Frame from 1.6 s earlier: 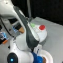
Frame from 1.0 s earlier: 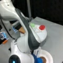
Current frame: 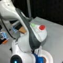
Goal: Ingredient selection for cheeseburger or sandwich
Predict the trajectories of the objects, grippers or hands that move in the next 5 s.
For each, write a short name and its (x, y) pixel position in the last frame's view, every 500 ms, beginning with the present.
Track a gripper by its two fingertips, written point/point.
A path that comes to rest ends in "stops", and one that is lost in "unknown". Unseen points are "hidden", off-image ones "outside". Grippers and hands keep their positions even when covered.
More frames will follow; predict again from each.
gripper: (39, 59)/(40, 58) (39, 60)/(40, 58) (39, 62)/(40, 55) (38, 62)/(41, 52) (37, 56)/(42, 47) (37, 43)/(44, 36) (33, 31)/(40, 27) (31, 27)/(37, 24) (32, 28)/(38, 24) (31, 30)/(36, 26) (29, 31)/(35, 28)

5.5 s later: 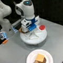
bread slice: (23, 30) (23, 30) (23, 30) (23, 30) (23, 30) (23, 30) (22, 32) (22, 34) (24, 38) (24, 38) (24, 38)
red tomato slice: (42, 27) (42, 27) (42, 27) (42, 27) (42, 27) (42, 27) (40, 27) (37, 25) (32, 25) (31, 25) (31, 25)
green lettuce leaf: hidden hidden hidden hidden hidden hidden hidden (25, 28) (23, 31) (23, 31) (23, 31)
gripper: (29, 32)/(35, 28) (29, 32)/(35, 28) (29, 33)/(35, 28) (30, 34)/(35, 30) (30, 35)/(36, 31) (30, 36)/(36, 31) (31, 36)/(35, 31) (32, 36)/(34, 30) (35, 35)/(32, 30) (38, 35)/(34, 30) (39, 35)/(34, 30)

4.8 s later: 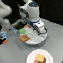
gripper: (39, 35)/(34, 31) (39, 34)/(34, 30) (36, 30)/(34, 25) (33, 29)/(34, 24) (27, 32)/(31, 27) (17, 36)/(24, 31) (16, 39)/(22, 32) (15, 42)/(19, 36) (17, 42)/(20, 35) (19, 42)/(21, 35) (19, 42)/(22, 35)

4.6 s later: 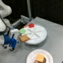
bread slice: (24, 38) (24, 38) (24, 38) (24, 38) (24, 38) (25, 38) (24, 39) (24, 39) (27, 39) (32, 44) (36, 50)
gripper: (19, 42)/(21, 35) (19, 41)/(22, 35) (20, 42)/(23, 35) (21, 41)/(23, 35) (22, 41)/(24, 36) (22, 39)/(23, 38) (21, 40)/(22, 39) (20, 41)/(20, 40) (24, 39)/(24, 38) (28, 45)/(29, 43) (34, 53)/(34, 51)

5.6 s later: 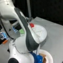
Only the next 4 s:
bread slice: (41, 57) (41, 58) (41, 56) stops
brown burger patty: (42, 60) (42, 60) (42, 60) (43, 59) stops
gripper: (39, 57)/(39, 55) (40, 58)/(40, 56) (39, 58)/(39, 56) (38, 61)/(39, 53) (38, 62)/(40, 52) (36, 62)/(38, 51) (37, 57)/(42, 47) (36, 43)/(42, 37) (29, 37)/(36, 31)

